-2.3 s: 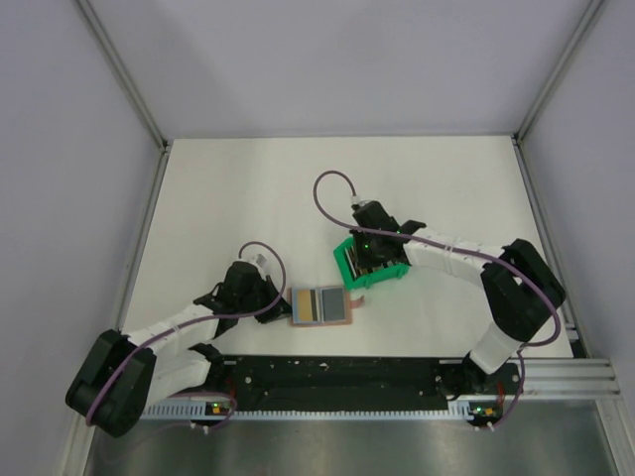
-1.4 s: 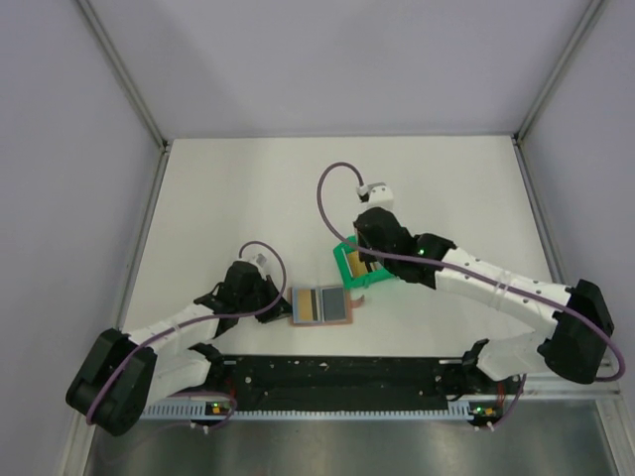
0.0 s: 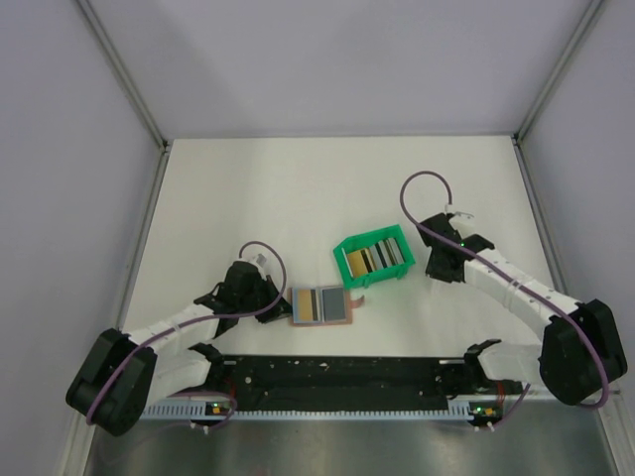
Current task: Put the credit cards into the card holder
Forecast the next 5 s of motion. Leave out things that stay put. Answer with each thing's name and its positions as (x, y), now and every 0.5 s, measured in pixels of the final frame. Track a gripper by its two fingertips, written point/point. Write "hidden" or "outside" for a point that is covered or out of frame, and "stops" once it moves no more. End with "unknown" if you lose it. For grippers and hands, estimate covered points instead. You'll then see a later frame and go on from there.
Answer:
gold card with black stripe: (432, 281) (430, 282) (430, 283) (431, 284) (428, 284) (428, 285) (429, 286) (408, 286) (366, 290) (325, 298) (306, 301)
robot's right gripper: (441, 274)/(441, 274) (433, 276)/(433, 276) (433, 275)/(434, 275) (436, 277)/(436, 277) (431, 276)/(431, 276) (428, 279)/(430, 279) (431, 278)/(431, 278) (415, 255)/(415, 255) (366, 281)/(366, 281) (315, 292)/(315, 292) (305, 291)/(305, 291)

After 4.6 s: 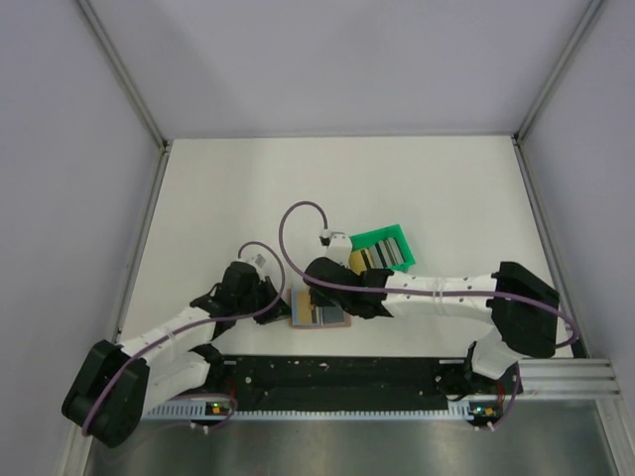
gold card with black stripe: (314, 300) (304, 301) (299, 299) (296, 299) (296, 299) (296, 299) (298, 297) hidden hidden (330, 296) (334, 303)
robot's right gripper: (311, 290)/(311, 290) (303, 291)/(303, 291) (297, 293)/(297, 293) (299, 294)/(299, 294) (301, 293)/(301, 293) (307, 291)/(307, 291) (311, 289)/(311, 289) (314, 285)/(314, 285) (322, 288)/(322, 288) (334, 291)/(334, 291) (332, 302)/(332, 302)

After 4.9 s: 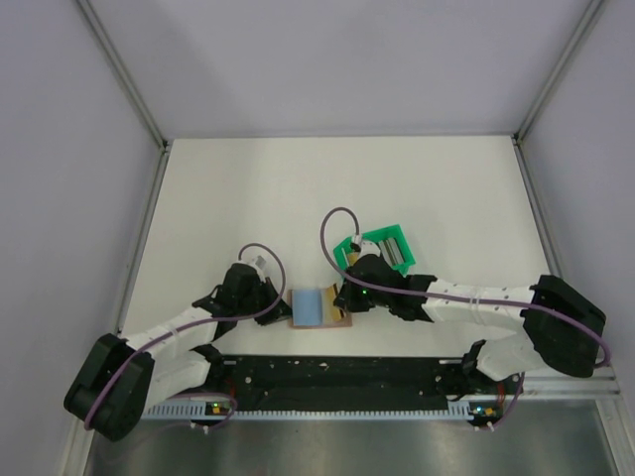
robot's right gripper: (335, 302)/(335, 302) (326, 303)/(326, 303) (328, 304)/(328, 304) (325, 303)/(325, 303) (324, 303)/(324, 303) (324, 305)/(324, 305) (324, 304)/(324, 304) (319, 302)/(319, 302) (321, 303)/(323, 304) (320, 300)/(331, 302) (314, 302)/(326, 302)

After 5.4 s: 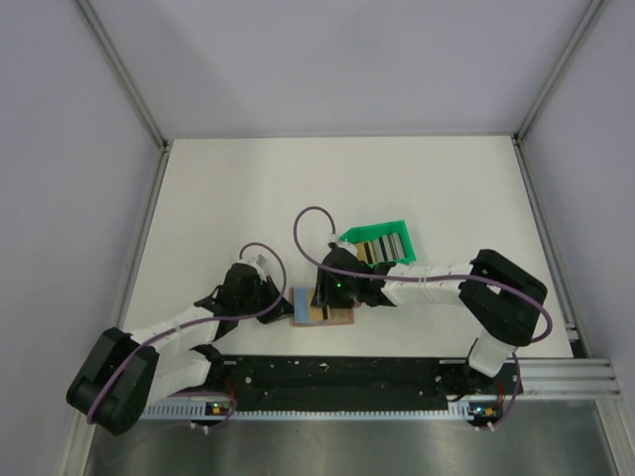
robot's right gripper: (313, 305)/(325, 305) (311, 307)/(323, 307) (310, 308)/(322, 308) (309, 305)/(327, 305) (314, 307)/(328, 306) (314, 309)/(320, 309) (316, 305)/(321, 305) (324, 297)/(331, 297) (313, 308)/(319, 308) (318, 301)/(327, 301) (349, 293)/(362, 293)

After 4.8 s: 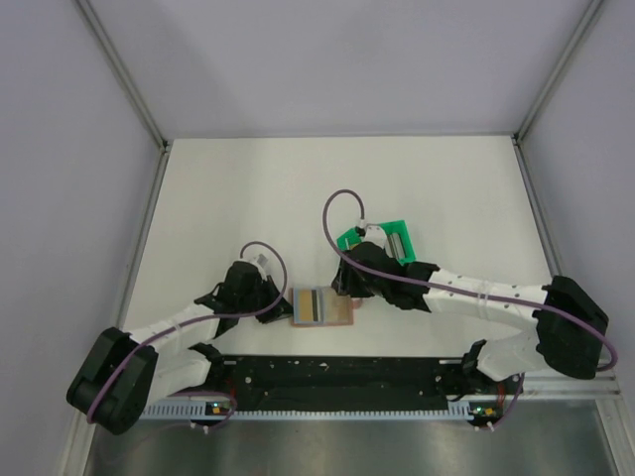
brown leather card holder: (321, 306) (321, 306) (321, 306) (319, 306) (314, 304) (311, 304) (311, 306) (307, 307) (307, 307) (307, 307) (315, 306)
robot's left gripper: (296, 312)/(296, 312) (295, 312)/(295, 312) (295, 312)/(295, 312) (295, 312)/(295, 312) (290, 298)/(290, 298) (289, 302)/(291, 301) (297, 301)/(303, 300) (318, 305)/(322, 304) (272, 288)/(297, 283) (272, 311)/(296, 302) (296, 304)/(309, 298)
robot's right gripper: (334, 284)/(346, 284) (356, 299)/(367, 299) (361, 300)/(366, 300) (364, 299)/(364, 299) (352, 302)/(352, 302) (344, 302)/(344, 302) stops

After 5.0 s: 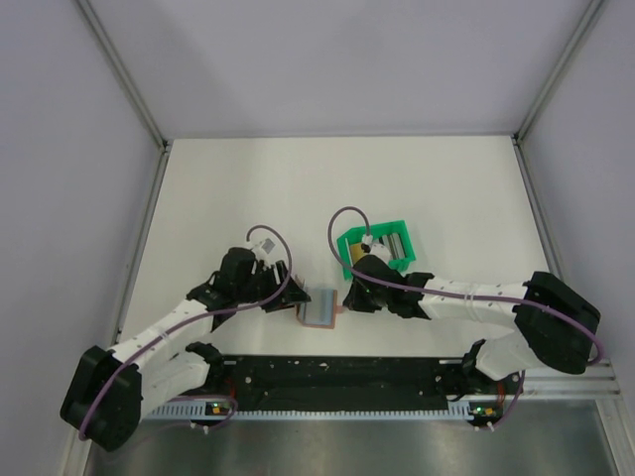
robot's left gripper: (297, 303)/(309, 298) (309, 307)/(318, 304) (316, 315)/(320, 313) (315, 314)/(320, 313) (303, 306)/(313, 305) (281, 296)/(308, 292) (298, 284)/(298, 284) (312, 299)/(312, 299) (316, 299)/(316, 299) (319, 304)/(319, 304) (319, 303)/(319, 303)
robot's right gripper: (345, 303)/(345, 303) (345, 303)/(345, 303) (345, 303)/(345, 303) (333, 304)/(333, 304) (329, 285)/(342, 283) (366, 284)/(377, 284) (373, 287)/(381, 288) (355, 291)/(362, 291) (352, 300)/(358, 300) (347, 303)/(352, 303) (346, 309)/(350, 309)

